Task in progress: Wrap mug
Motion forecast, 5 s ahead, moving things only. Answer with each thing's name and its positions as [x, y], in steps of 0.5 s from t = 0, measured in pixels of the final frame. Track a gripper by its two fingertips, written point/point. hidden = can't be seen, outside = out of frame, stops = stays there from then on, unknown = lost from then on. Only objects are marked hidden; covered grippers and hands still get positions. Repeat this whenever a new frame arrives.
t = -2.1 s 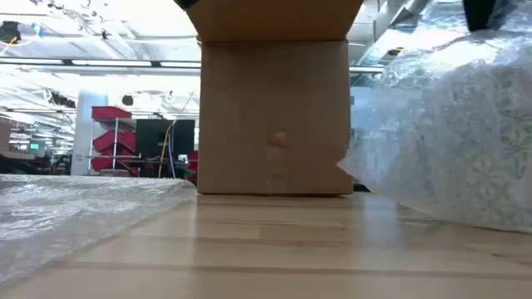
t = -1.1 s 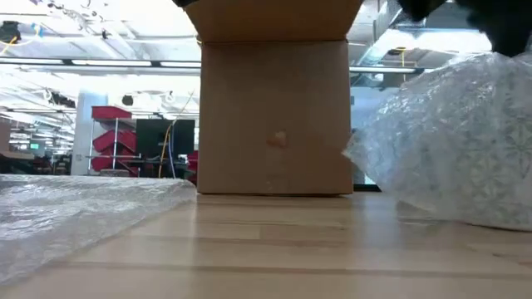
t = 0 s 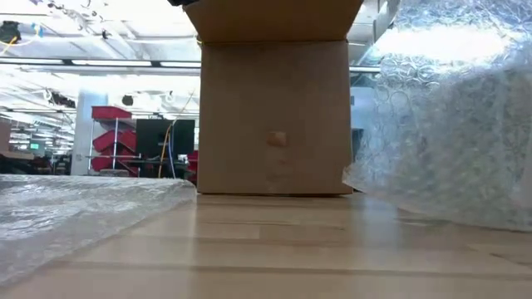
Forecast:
green patterned mug: [484, 149] [485, 150] [487, 150] [484, 151] [489, 152] [490, 152] [490, 152] [490, 152] [490, 152] [482, 152] [442, 151]
clear bubble wrap sheet: [453, 120] [454, 132] [455, 144] [447, 136] [451, 146] [446, 144] [446, 144] [447, 146] [449, 148] [445, 148] [420, 141]
right gripper: outside outside [520, 87]/[529, 83] [484, 49]/[495, 47] [501, 91]/[513, 87] [494, 78]/[510, 74] [485, 77]/[502, 74] [479, 85]/[496, 82] [482, 98]/[499, 95] [481, 109]/[496, 105] [435, 93]/[451, 91]

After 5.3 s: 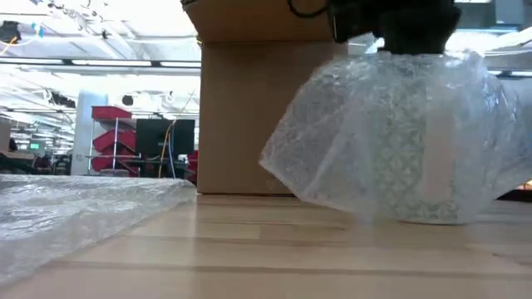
green patterned mug: [418, 150] [418, 150] [414, 151] [405, 153] [391, 153] [375, 151] [365, 149] [363, 149] [362, 149] [359, 148] [366, 148]
clear bubble wrap sheet: [404, 137] [403, 124] [398, 127] [386, 140] [366, 141] [341, 134] [325, 131] [321, 133] [318, 135] [328, 135] [341, 141]
left gripper: outside outside outside outside outside outside [333, 50]/[322, 53] [332, 55]/[321, 58] [330, 60]/[319, 63] outside [328, 85]/[318, 83]
right gripper: [407, 83]/[424, 83] outside [402, 51]/[418, 49] [403, 90]/[419, 89] [393, 95]/[407, 93] [375, 75]/[388, 74] [362, 62]/[373, 63] [355, 59]/[367, 61] [349, 56]/[360, 60] [379, 86]/[391, 86] [378, 91]/[391, 90]

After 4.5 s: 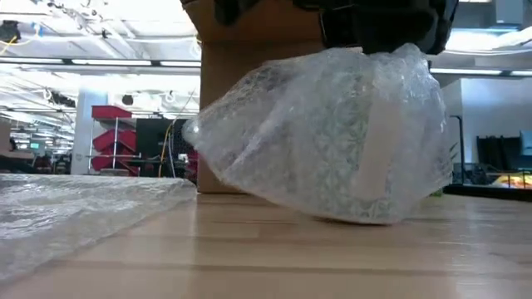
green patterned mug: [359, 148] [366, 148] [397, 141] [379, 141] [361, 140] [353, 140] [354, 141] [355, 141] [368, 140] [364, 132] [337, 129]
clear bubble wrap sheet: [328, 135] [341, 141] [397, 133] [390, 135] [383, 137] [379, 134] [377, 132] [379, 138] [387, 138] [377, 126] [356, 122]
left gripper: outside [328, 85]/[318, 83] [325, 93]/[316, 90] [338, 77]/[327, 75] [351, 61]/[338, 61] [349, 43]/[337, 44] [310, 39]/[301, 39] [237, 55]/[232, 49] [268, 37]/[260, 33] [284, 35]/[281, 35] [255, 34]/[270, 32]
right gripper: [379, 86]/[391, 86] [378, 91]/[391, 90] [393, 51]/[406, 49] [382, 61]/[394, 60] [370, 71]/[383, 70] [361, 55]/[373, 55] [360, 49]/[372, 49] [362, 73]/[374, 73] [375, 78]/[388, 78] [371, 46]/[385, 46] [336, 27]/[349, 26]

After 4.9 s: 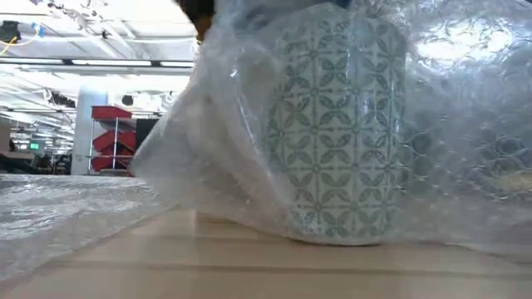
green patterned mug: [332, 129] [353, 131] [354, 132] [366, 131] [372, 130] [353, 135] [356, 135] [367, 135] [376, 135] stops
clear bubble wrap sheet: [353, 122] [369, 123] [361, 124] [360, 122] [363, 122] [362, 127] [368, 127] [375, 128] [384, 125] [390, 129] [379, 128]
left gripper: [249, 33]/[266, 32] [278, 37]/[287, 35] [278, 33]/[286, 34] [281, 26]/[287, 28] [278, 29]/[283, 29] [275, 47]/[281, 42] [298, 39]/[299, 39] [304, 42]/[305, 41] [302, 54]/[307, 49] [329, 39]/[327, 41] [333, 43]/[334, 40]
right gripper: [334, 25]/[347, 23] [344, 37]/[357, 36] [365, 42]/[379, 41] [401, 43]/[415, 44] [410, 42]/[424, 43] [367, 40]/[380, 40] [366, 42]/[379, 42] [374, 50]/[387, 50] [373, 37]/[386, 37] [386, 56]/[399, 56] [374, 34]/[387, 34]

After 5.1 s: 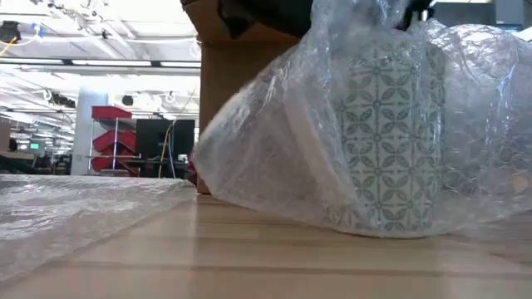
green patterned mug: [379, 136] [379, 136] [372, 140] [369, 141] [365, 142] [359, 143] [353, 144] [353, 149] [347, 149] [356, 148] [366, 145]
clear bubble wrap sheet: [376, 127] [369, 126] [358, 128] [350, 127] [346, 127] [343, 129] [341, 130] [320, 138] [320, 140] [324, 134] [378, 127]
left gripper: [332, 44]/[335, 41] [343, 37]/[346, 34] [307, 35]/[311, 30] [284, 14]/[289, 12] [276, 18]/[282, 17] [272, 49]/[280, 46] [268, 80]/[278, 75] [240, 65]/[249, 64] [192, 105]/[199, 101] [128, 90]/[138, 86] [90, 42]/[104, 39]
right gripper: [370, 27]/[383, 27] outside [442, 64]/[470, 60] [417, 53]/[437, 50] [396, 48]/[411, 45] [388, 52]/[404, 49] [381, 55]/[397, 52] [388, 65]/[404, 61] [364, 93]/[379, 91] [366, 65]/[381, 63] [369, 17]/[381, 16]

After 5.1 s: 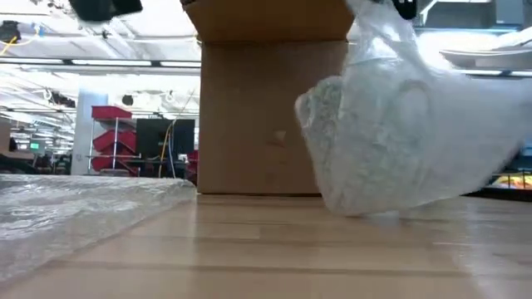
green patterned mug: [368, 144] [369, 149] [366, 153] [372, 154] [374, 154] [374, 154] [373, 155] [365, 155] [348, 154] [352, 144] [343, 140]
clear bubble wrap sheet: [403, 125] [390, 133] [362, 140] [347, 141] [349, 140] [350, 137] [348, 139] [342, 145] [340, 147] [329, 121] [346, 116]
left gripper: [90, 22]/[105, 20] outside [335, 60]/[327, 60] [338, 60]/[331, 59] [338, 69]/[332, 68] [338, 71]/[331, 71] [315, 67]/[309, 66] [284, 71]/[278, 70] [286, 106]/[280, 103] [257, 94]/[266, 86] [279, 31]/[286, 27]
right gripper: [369, 2]/[381, 1] [371, 42]/[383, 42] [376, 86]/[389, 86] [372, 86]/[386, 86] [384, 68]/[398, 66] [395, 41]/[405, 38] [398, 50]/[410, 49] [378, 97]/[392, 96] [351, 108]/[366, 106] [362, 70]/[377, 69] [361, 35]/[376, 35]

